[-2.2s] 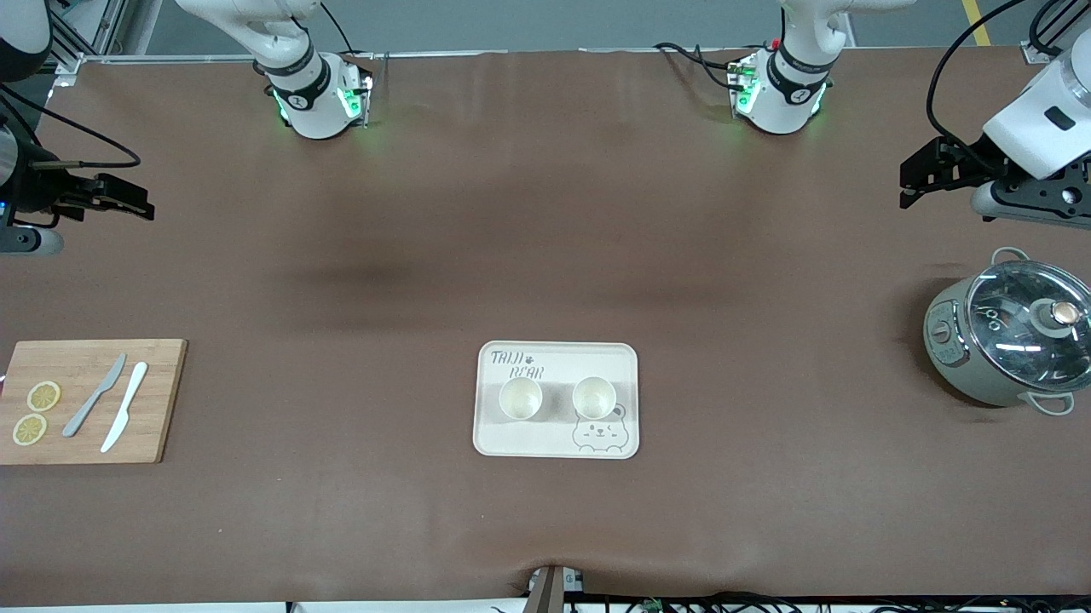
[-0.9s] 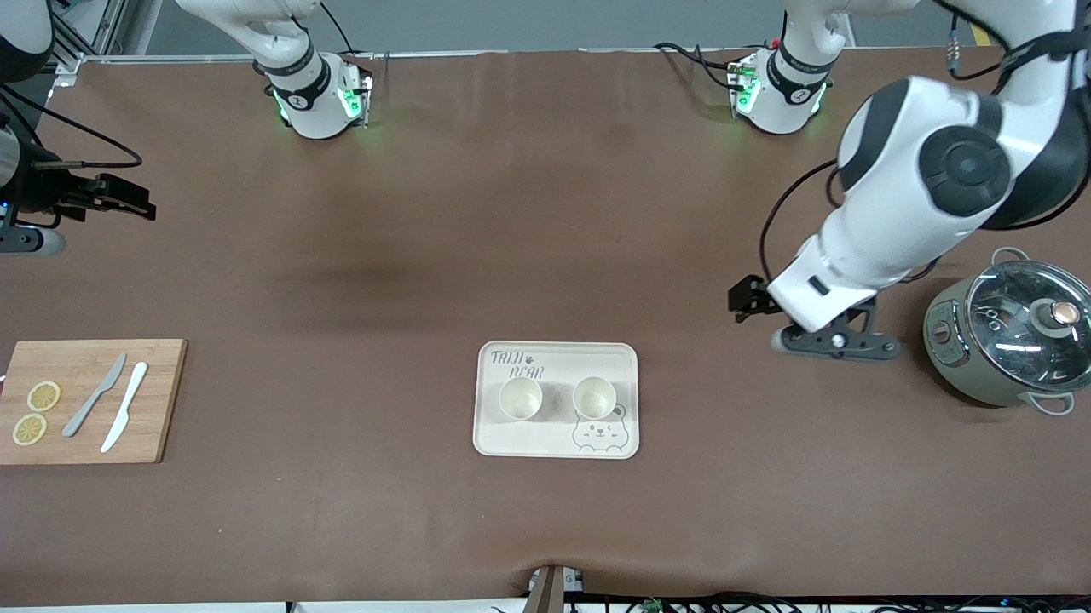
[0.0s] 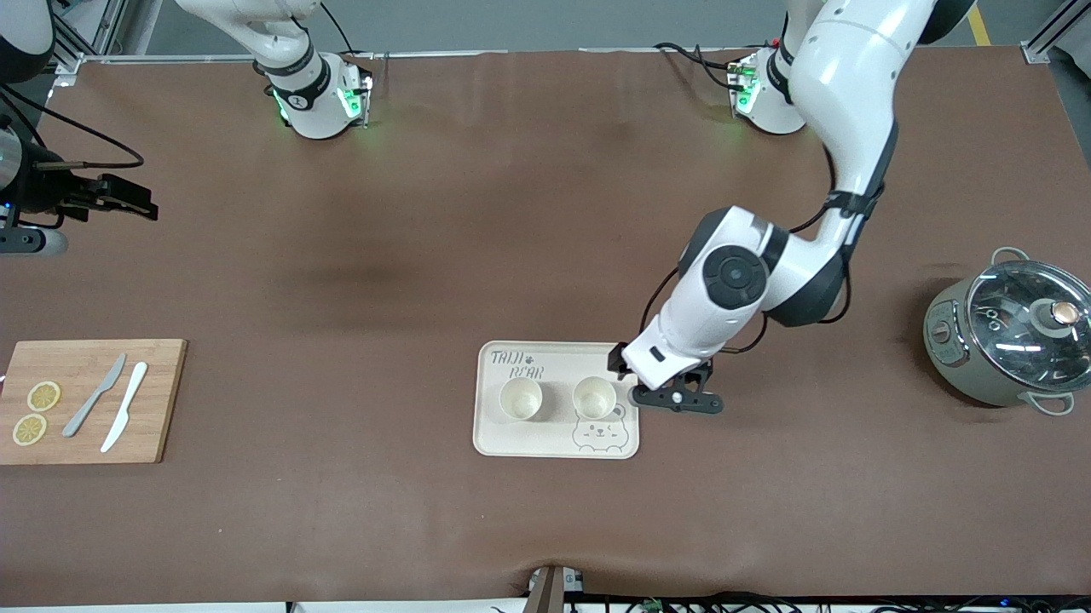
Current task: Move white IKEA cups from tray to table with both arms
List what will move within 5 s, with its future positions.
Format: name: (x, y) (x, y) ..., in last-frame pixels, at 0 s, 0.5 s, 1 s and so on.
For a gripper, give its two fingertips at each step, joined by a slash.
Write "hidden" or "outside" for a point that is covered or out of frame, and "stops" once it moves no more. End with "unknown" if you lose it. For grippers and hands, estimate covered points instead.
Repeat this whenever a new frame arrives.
white cup: (593, 398) (593, 398) (593, 398) (593, 398) (593, 398) (594, 402) (614, 396) (678, 365) (752, 329) (771, 306) (773, 299)
robot's left gripper: (620, 375)/(671, 383) (597, 390)/(647, 398) (595, 397)/(643, 405) (594, 404)/(641, 412) (594, 412)/(632, 414) (608, 414)/(610, 414) (626, 399)/(628, 399) (702, 377)/(704, 377) (774, 332)/(776, 332) (791, 308)/(793, 308) (790, 301)/(791, 301)
robot's right gripper: (91, 216)/(155, 214) (91, 216)/(155, 214) (91, 216)/(155, 214) (106, 227)/(169, 227) (209, 259)/(266, 269) (327, 299)/(378, 317) (414, 330)/(462, 352) (463, 359)/(507, 379) (471, 369)/(514, 388) (481, 374)/(522, 392) (484, 377)/(525, 394)

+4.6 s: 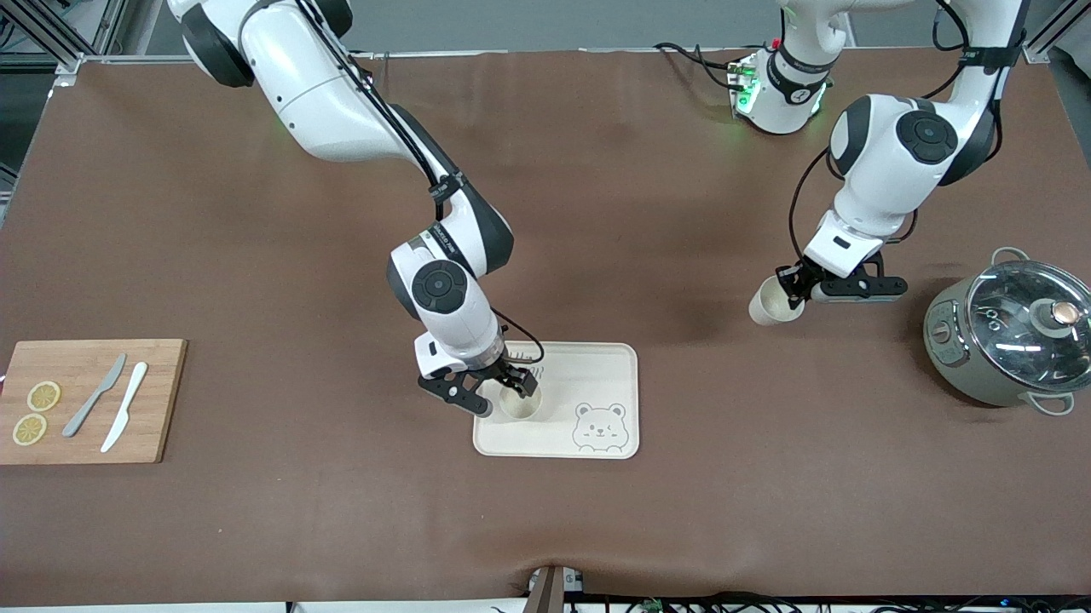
white cup: (520, 398) (520, 398) (520, 398) (518, 395) (516, 394) (501, 390) (456, 376) (405, 361) (320, 352) (283, 358) (246, 364)
robot's left gripper: (792, 306)/(794, 306) (790, 300)/(792, 300) (783, 303)/(784, 303) (780, 301)/(781, 301) (779, 299)/(781, 299) (778, 299)/(796, 300) (769, 295)/(813, 298) (784, 282)/(830, 285) (807, 265)/(861, 269) (850, 242)/(913, 248) (888, 217)/(960, 224)
robot's right gripper: (481, 374)/(523, 392) (484, 378)/(525, 395) (485, 378)/(526, 395) (495, 385)/(516, 394) (504, 391)/(506, 391) (504, 395)/(505, 395) (482, 381)/(484, 382) (389, 355)/(391, 356) (287, 350)/(290, 350) (222, 356)/(224, 356) (209, 371)/(211, 371)

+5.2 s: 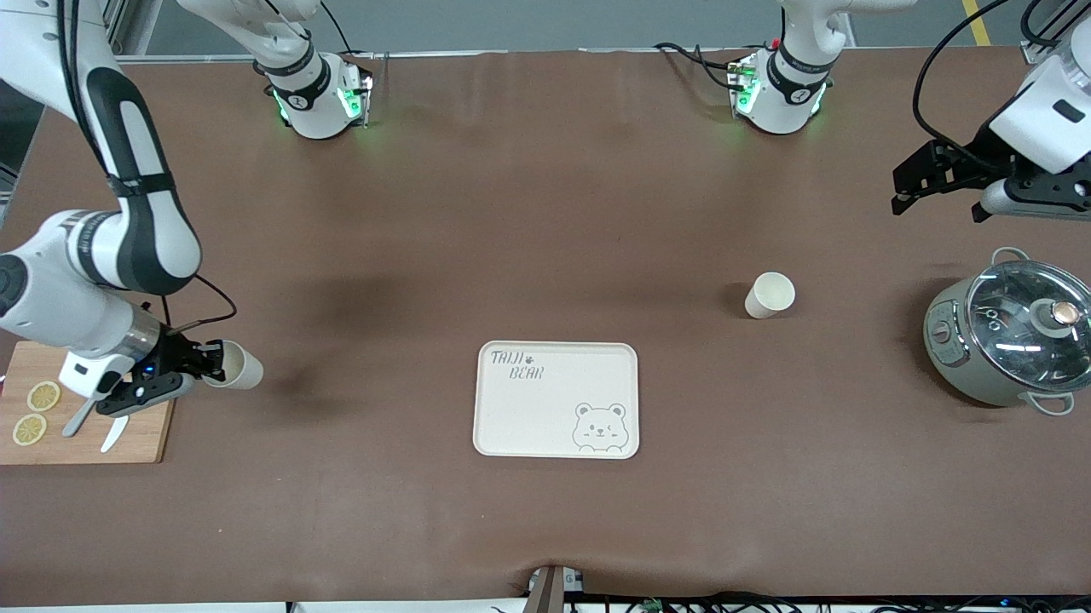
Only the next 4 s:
white cup: (234, 366) (251, 373) (264, 379) (268, 381) (269, 384) stops
robot's right gripper: (219, 377)/(221, 377) (237, 386)/(238, 385) (251, 391)/(253, 390) (255, 391)/(256, 391) (256, 393)/(258, 393) (243, 397)/(270, 388) (230, 396)/(276, 377) (204, 396)/(251, 375) (146, 344)/(200, 326)

